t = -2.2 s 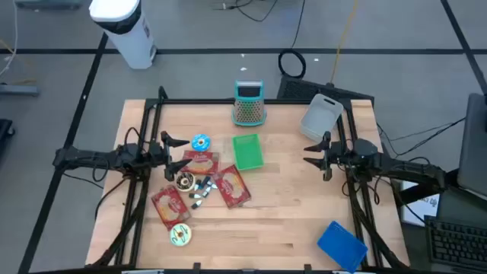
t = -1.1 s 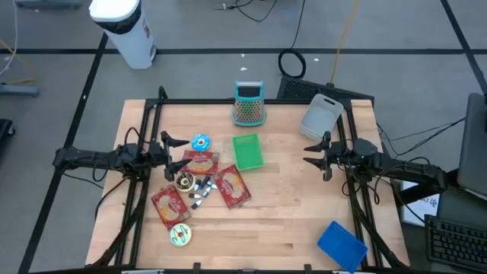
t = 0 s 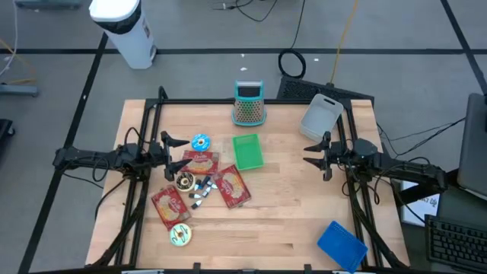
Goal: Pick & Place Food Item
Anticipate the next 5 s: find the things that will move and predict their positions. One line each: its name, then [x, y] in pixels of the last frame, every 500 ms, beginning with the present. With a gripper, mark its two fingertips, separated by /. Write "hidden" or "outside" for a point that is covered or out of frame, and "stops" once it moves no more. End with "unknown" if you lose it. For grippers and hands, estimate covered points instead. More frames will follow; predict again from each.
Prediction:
blue frosted donut: [201, 142] [201, 142] [201, 142] [201, 142] [201, 142] [201, 142] [201, 142] [201, 142] [205, 141] [213, 140] [221, 138]
robot's left gripper: [190, 143]/[192, 160] [190, 143]/[192, 160] [189, 142]/[192, 159] [187, 137]/[189, 153] [184, 131]/[190, 141] [190, 135]/[200, 144] [186, 134]/[198, 139] [191, 137]/[202, 142] [195, 139]/[203, 144] [204, 132]/[207, 135] [217, 131]/[218, 133]

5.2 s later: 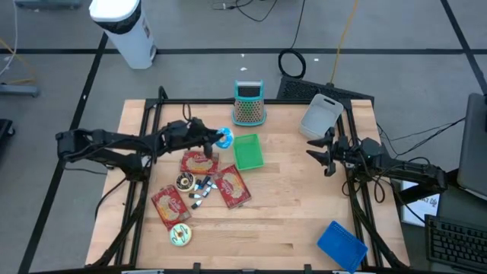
blue frosted donut: [224, 138] [239, 143] [246, 146] stops
robot's left gripper: [223, 133]/[224, 135] [241, 137]/[242, 139] [245, 142]/[246, 144] [244, 141]/[246, 144] [242, 138]/[246, 145] [239, 132]/[243, 140] [215, 138]/[218, 148] [189, 161]/[194, 169] [178, 175]/[184, 181] [177, 176]/[184, 182] [181, 179]/[185, 183]

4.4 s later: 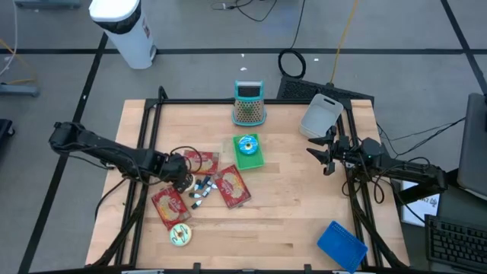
chocolate frosted donut: [186, 181] [186, 182] [186, 182] [204, 163] [222, 145] [235, 142] [246, 145] [252, 149] stops
robot's left gripper: [175, 175]/[181, 181] [181, 178]/[186, 184] [183, 180]/[184, 181] [196, 164]/[197, 166] [219, 138]/[220, 140] [237, 136]/[238, 138] [242, 142]/[243, 144] [248, 146]/[249, 148] [245, 145]/[246, 147] stops
robot's right gripper: [307, 148]/[307, 140] [306, 149]/[307, 141] [306, 149]/[307, 141] [306, 149]/[307, 141] [304, 149]/[305, 141] [298, 147]/[300, 140] [294, 144]/[296, 137] stops

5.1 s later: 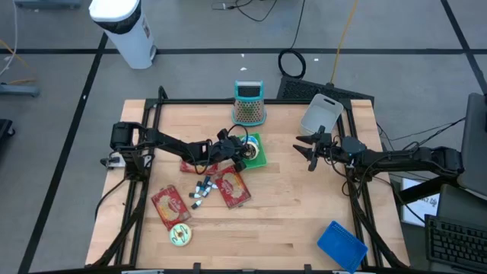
robot's left gripper: [244, 143]/[248, 150] [244, 140]/[248, 148] [242, 140]/[247, 148] [243, 140]/[248, 151] [238, 133]/[244, 145] [221, 138]/[226, 151] [209, 186]/[210, 198] [182, 223]/[191, 230] [164, 238]/[176, 242] [171, 233]/[183, 236] [181, 228]/[188, 231]

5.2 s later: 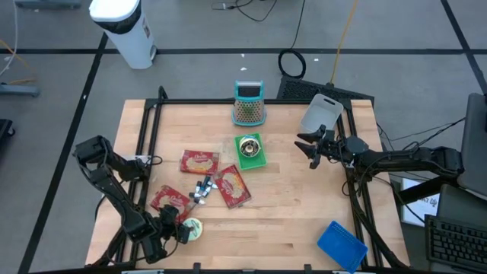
mint frosted donut: [192, 229] [198, 224] [219, 192] [239, 163] [245, 152] [245, 152] [246, 151] [245, 152] [247, 153] [252, 156] [251, 157]
robot's left gripper: [183, 229]/[187, 231] [193, 225]/[193, 226] [213, 185]/[214, 185] [236, 159]/[236, 161] [238, 148]/[239, 149] [239, 149]/[239, 150] [239, 149]/[239, 150] [237, 146]/[242, 157] [226, 144]/[229, 160] stops
robot's right gripper: [295, 142]/[296, 135] [294, 146]/[295, 139] [291, 160]/[291, 152] [270, 162]/[272, 154] [251, 155]/[254, 145] [247, 155]/[249, 147] [248, 152]/[249, 150] [248, 153]/[248, 152] [251, 151]/[251, 150] [255, 156]/[256, 155] [253, 158]/[253, 157]

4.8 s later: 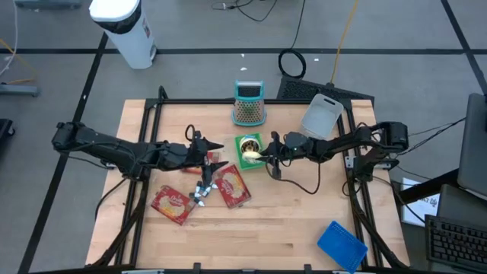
robot's left gripper: [224, 147]/[228, 161] [224, 146]/[228, 161] [224, 146]/[228, 161] [224, 146]/[228, 161] [223, 146]/[228, 160] [216, 151]/[222, 164] [175, 155]/[187, 161] [167, 164]/[180, 167] [176, 169]/[188, 171] [181, 164]/[184, 165] [181, 157]/[181, 157]
robot's right gripper: [255, 157]/[255, 156] [252, 159]/[252, 158] [252, 160]/[252, 155] [252, 159]/[252, 151] [257, 157]/[260, 147] [275, 167]/[276, 157] [278, 169]/[279, 160] stops

